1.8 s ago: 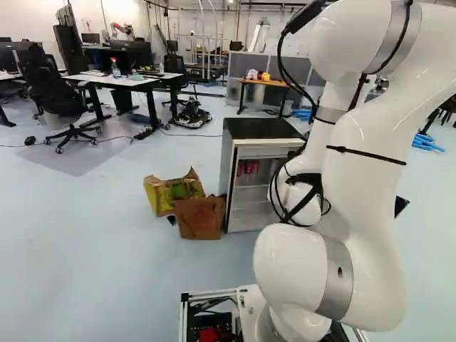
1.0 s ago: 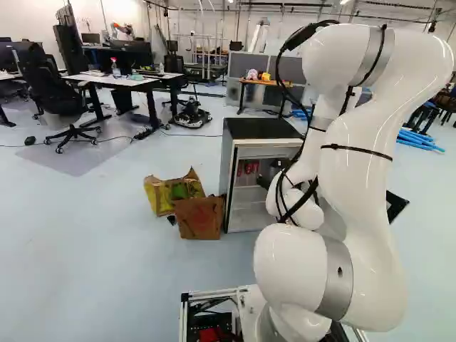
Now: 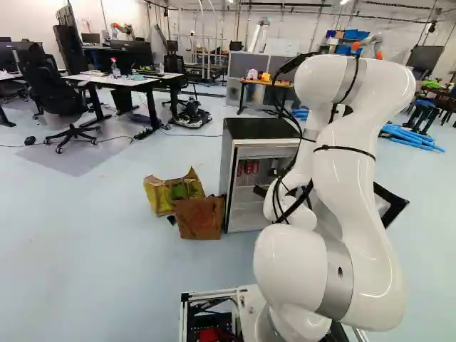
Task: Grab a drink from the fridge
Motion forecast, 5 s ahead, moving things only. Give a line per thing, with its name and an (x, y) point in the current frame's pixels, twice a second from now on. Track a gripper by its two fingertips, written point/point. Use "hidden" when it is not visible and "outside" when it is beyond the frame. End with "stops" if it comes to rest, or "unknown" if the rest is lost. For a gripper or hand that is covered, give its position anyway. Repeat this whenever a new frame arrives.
robot's right gripper: (256, 185)/(281, 189) (251, 184)/(275, 187) (247, 182)/(269, 184) (245, 183)/(266, 184) (244, 181)/(265, 182) (245, 178)/(265, 178) (246, 176)/(265, 176) (242, 175)/(261, 174) (238, 175)/(256, 173) (238, 173)/(256, 170) (239, 172)/(256, 169)

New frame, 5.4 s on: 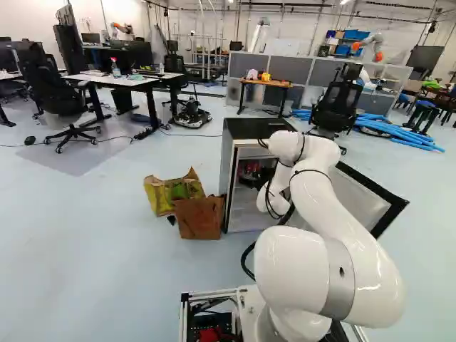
robot's right gripper: (238, 172)/(255, 168) (236, 174)/(253, 169) (236, 174)/(252, 169) (236, 173)/(250, 169) (237, 173)/(249, 169) (237, 172)/(249, 169) (237, 173)/(249, 169) (235, 173)/(247, 169) (234, 173)/(246, 169) (233, 172)/(244, 168) (234, 171)/(242, 168)

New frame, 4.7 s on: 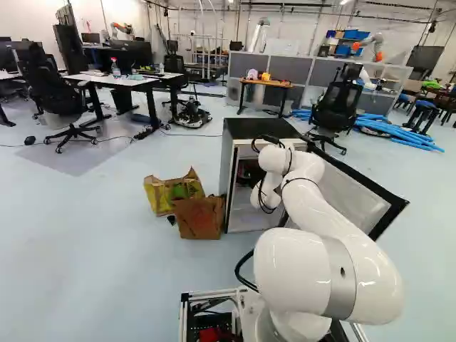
red soda can: (239, 169) (239, 169) (240, 170) (241, 170) (243, 173) (246, 174) (249, 174) (253, 175) (256, 177) (261, 179) (265, 177)
robot's right gripper: (233, 172)/(244, 167) (235, 170)/(241, 168) (235, 171)/(241, 169) (236, 173)/(242, 171) (237, 173)/(243, 172) (240, 177)/(246, 175) (244, 177)/(251, 176) (247, 178)/(254, 177) (250, 179)/(258, 178) (254, 180)/(262, 179) (258, 180)/(267, 180)

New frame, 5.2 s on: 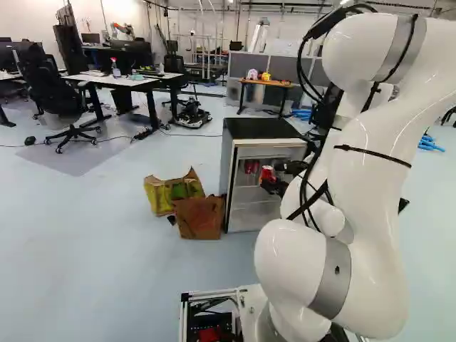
red soda can: (266, 177) (269, 170) (270, 161) (271, 152) (273, 140) (275, 129) (276, 122) (276, 120) (274, 120) (273, 122) (271, 123)
robot's right gripper: (260, 177)/(269, 177) (261, 169)/(271, 169) (262, 161)/(271, 160) (264, 151)/(273, 150) (267, 140)/(276, 139) (269, 130)/(279, 129) (271, 123)/(280, 122) (270, 121)/(279, 120) (269, 121)/(277, 120) (267, 122)/(275, 122) (266, 124)/(274, 124)

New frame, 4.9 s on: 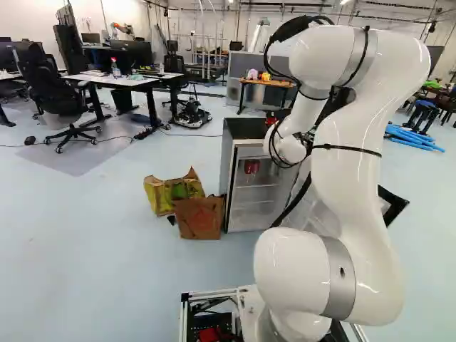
robot's right gripper: (266, 123)/(274, 123) (266, 126)/(275, 126) (265, 126)/(276, 126) (261, 128)/(284, 129) (267, 129)/(292, 130) (281, 131)/(307, 135) (297, 137)/(324, 144) (313, 139)/(342, 150) (327, 134)/(357, 146) (336, 135)/(366, 149) (342, 139)/(372, 154)

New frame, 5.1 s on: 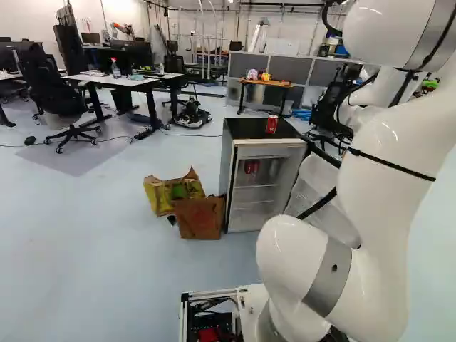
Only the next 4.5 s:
robot's right gripper: (343, 139)/(372, 155) (346, 144)/(374, 161) (347, 146)/(374, 166) (348, 152)/(375, 172) (351, 153)/(378, 173) (348, 155)/(373, 175) (345, 161)/(369, 181) (344, 163)/(368, 183) (344, 165)/(369, 186) (342, 167)/(367, 189)

